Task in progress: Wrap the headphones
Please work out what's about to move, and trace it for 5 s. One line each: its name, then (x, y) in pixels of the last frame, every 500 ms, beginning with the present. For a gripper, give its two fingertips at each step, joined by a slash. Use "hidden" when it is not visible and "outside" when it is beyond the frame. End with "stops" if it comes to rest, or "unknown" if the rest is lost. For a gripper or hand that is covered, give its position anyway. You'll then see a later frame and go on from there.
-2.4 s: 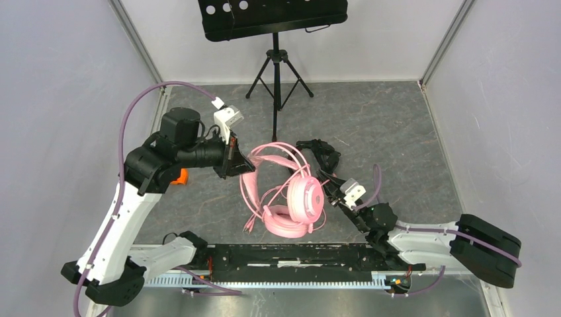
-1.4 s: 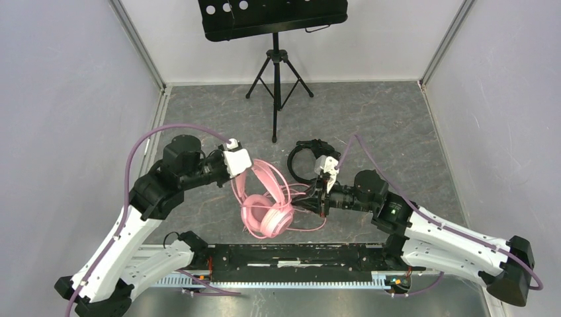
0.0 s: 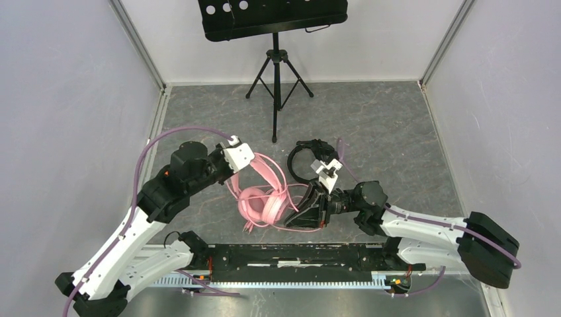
pink headphones with cable: (259, 193) (265, 173) (270, 163) (274, 158) (279, 154) (282, 158) (286, 149) (288, 144) (286, 140) (283, 133) (279, 126)
robot's left gripper: (239, 156)/(239, 156) (229, 154)/(229, 154) (232, 160)/(232, 160) (241, 159)/(241, 159) (244, 156)/(244, 156) (246, 158)/(246, 158) (251, 152)/(251, 152) (252, 151)/(252, 151) (251, 148)/(251, 148) (248, 144)/(248, 144) (238, 125)/(238, 125)
robot's right gripper: (285, 224)/(284, 222) (270, 205)/(270, 203) (259, 203)/(259, 201) (263, 198)/(263, 198) (256, 184)/(256, 184) (269, 195)/(269, 194) (280, 199)/(280, 198) (286, 196)/(287, 194) (280, 198)/(283, 190) (280, 195)/(280, 195) (291, 201)/(291, 201)

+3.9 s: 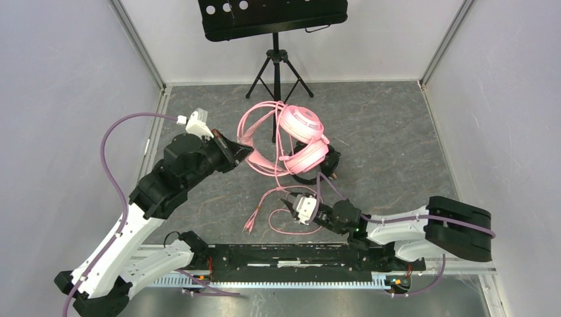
pink headphones with cable: (287, 141) (283, 134) (280, 127) (276, 120) (274, 192) (272, 202) (265, 211) (266, 213) (266, 204) (267, 191) (272, 175)
robot's left gripper: (252, 148)/(252, 148) (249, 145)/(249, 145) (238, 125)/(238, 125) (236, 125)/(236, 125) (243, 163)/(243, 163) (250, 164)/(250, 164) (253, 169)/(253, 169) (259, 171)/(259, 171) (258, 160)/(258, 160) (249, 154)/(249, 154) (241, 156)/(241, 156)
robot's right gripper: (280, 198)/(284, 191) (279, 194)/(279, 194) (290, 201)/(290, 201) (299, 193)/(299, 193) (304, 179)/(304, 179) (299, 205)/(299, 205) (293, 233)/(293, 233) (297, 242)/(296, 241) (291, 232)/(290, 231) (275, 196)/(275, 195) (271, 191)/(270, 188)

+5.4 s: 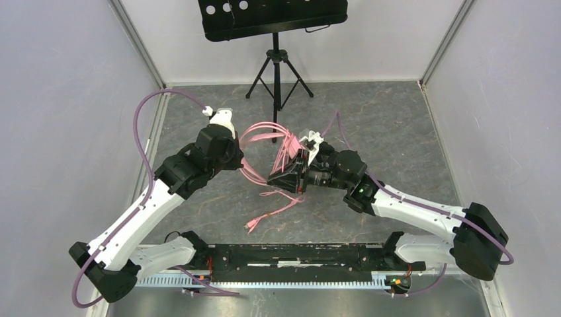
pink headphones with cable: (273, 157) (281, 145) (282, 136) (282, 128) (282, 124) (277, 115) (274, 122) (283, 163) (274, 185) (262, 200) (255, 192)
robot's left gripper: (241, 154)/(241, 154) (244, 149)/(244, 149) (246, 145)/(246, 145) (244, 135)/(244, 135) (244, 133)/(244, 133) (237, 123)/(237, 123) (232, 126)/(232, 126) (241, 152)/(241, 152) (241, 162)/(241, 162) (239, 170)/(239, 170) (233, 163)/(233, 163)
robot's right gripper: (267, 181)/(268, 179) (270, 178)/(271, 175) (272, 180)/(273, 177) (281, 188)/(283, 185) (290, 186)/(290, 186) (303, 187)/(303, 187) (331, 174)/(331, 174) (348, 165)/(348, 165) (348, 158)/(348, 158) (335, 152)/(335, 152) (328, 156)/(328, 156)

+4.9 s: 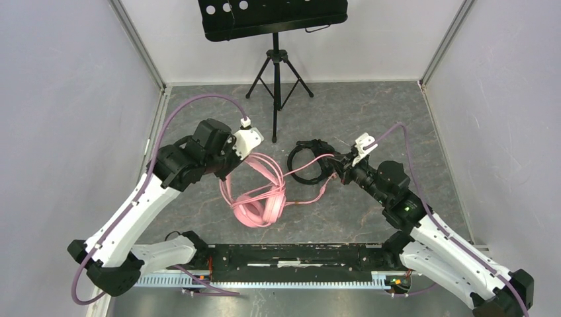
pink headphones with cable: (255, 193) (252, 186) (256, 175) (267, 167) (275, 160) (274, 156) (277, 148) (283, 141) stops
robot's left gripper: (233, 164)/(233, 164) (228, 159)/(228, 159) (228, 151)/(228, 151) (236, 155)/(236, 155) (242, 155)/(242, 155) (242, 154)/(242, 154) (241, 154)/(241, 154) (247, 148)/(247, 148) stops
robot's right gripper: (329, 156)/(329, 156) (319, 168)/(319, 168) (304, 184)/(304, 184) (282, 199)/(282, 199) (273, 191)/(273, 191) (269, 188)/(269, 188) (273, 179)/(274, 178) (280, 188)/(281, 186) (287, 192)/(288, 189) (287, 196)/(288, 193) (287, 198)/(292, 190)

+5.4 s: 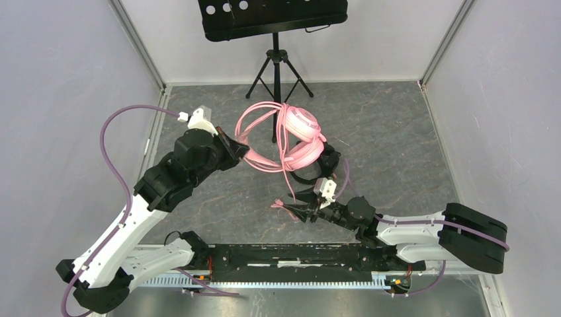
pink headphones with cable: (283, 137) (282, 135) (283, 133) (284, 129) (284, 126) (282, 123) (280, 120) (276, 118) (261, 120) (255, 119) (267, 114)
robot's left gripper: (246, 147)/(246, 147) (246, 145)/(246, 145) (246, 143)/(246, 143) (247, 138)/(247, 138) (247, 137)/(247, 137) (245, 128)/(245, 128) (235, 121)/(235, 121) (234, 130)/(234, 130) (222, 142)/(222, 142) (214, 121)/(214, 121) (236, 120)/(236, 120)
robot's right gripper: (283, 205)/(287, 195) (285, 205)/(291, 192) (275, 226)/(278, 206) (257, 208)/(263, 190) (257, 200)/(259, 195) (271, 205)/(271, 205) (294, 207)/(294, 207) (306, 185)/(306, 185) (317, 171)/(317, 171) (300, 192)/(300, 192) (293, 188)/(293, 188)

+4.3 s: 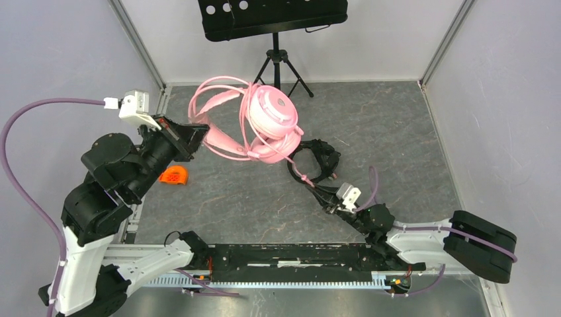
pink headphones with cable: (252, 121) (264, 116) (276, 110) (284, 103) (287, 97) (293, 105) (294, 131) (280, 162) (274, 170) (271, 170) (267, 170)
robot's left gripper: (209, 124)/(209, 124) (234, 123)/(234, 123) (242, 117)/(242, 117) (240, 112)/(240, 112) (248, 104)/(248, 104) (255, 106)/(255, 106) (252, 127)/(252, 127) (240, 144)/(240, 144) (240, 155)/(240, 155) (236, 149)/(236, 149) (237, 144)/(237, 144)
robot's right gripper: (306, 184)/(306, 184) (295, 187)/(295, 187) (288, 190)/(288, 190) (284, 199)/(284, 199) (283, 207)/(283, 207) (286, 204)/(286, 204) (303, 181)/(303, 181) (323, 162)/(323, 162) (320, 144)/(320, 144) (309, 156)/(309, 156) (297, 168)/(298, 167)

